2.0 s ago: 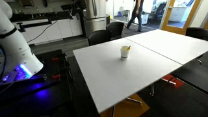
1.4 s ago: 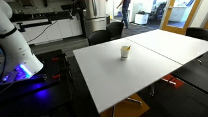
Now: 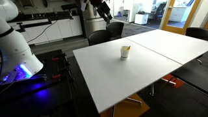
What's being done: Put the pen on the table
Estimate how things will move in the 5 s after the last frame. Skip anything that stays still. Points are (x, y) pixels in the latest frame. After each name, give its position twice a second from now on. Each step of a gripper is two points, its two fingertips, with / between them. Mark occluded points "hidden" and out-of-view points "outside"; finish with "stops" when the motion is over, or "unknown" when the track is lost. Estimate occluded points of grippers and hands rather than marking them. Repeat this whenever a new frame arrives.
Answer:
gripper: (111, 19)/(107, 21) (118, 26)/(113, 26) (118, 28)/(113, 28) (118, 31)/(113, 30) (119, 38)/(115, 35) (124, 40)/(118, 37) (128, 40)/(122, 37) (128, 44)/(122, 41) (127, 46)/(122, 43) (127, 47)/(123, 45) (127, 47)/(126, 46)

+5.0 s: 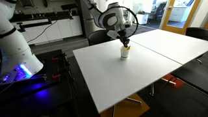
yellow pen: (127, 51) (127, 51) (127, 51) (127, 51) (127, 51) (127, 51) (127, 52) (127, 51) (127, 51) (127, 49) (126, 45)
gripper: (127, 47)/(126, 46) (127, 47)/(125, 46) (127, 48)/(125, 47) (129, 48)/(127, 47) (129, 50)/(126, 48) (129, 50)/(126, 48) (130, 49)/(127, 48) (130, 49)/(129, 49) (129, 48)/(128, 48) (130, 45)/(129, 44) (128, 41)/(127, 40)

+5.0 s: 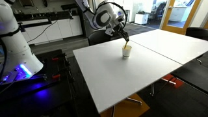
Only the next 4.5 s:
yellow pen: (126, 45) (124, 40) (123, 34) (118, 35) (113, 35) (110, 36) (110, 39) (109, 42) (110, 44) (111, 50)
gripper: (128, 41)/(127, 40) (126, 35)/(125, 34) (124, 29)/(123, 29) (119, 23)/(118, 23) (111, 28)/(110, 28) (114, 33)/(113, 33) (113, 37)/(112, 36) (112, 39)/(111, 39) (113, 40)/(110, 40) (116, 39)/(110, 38)

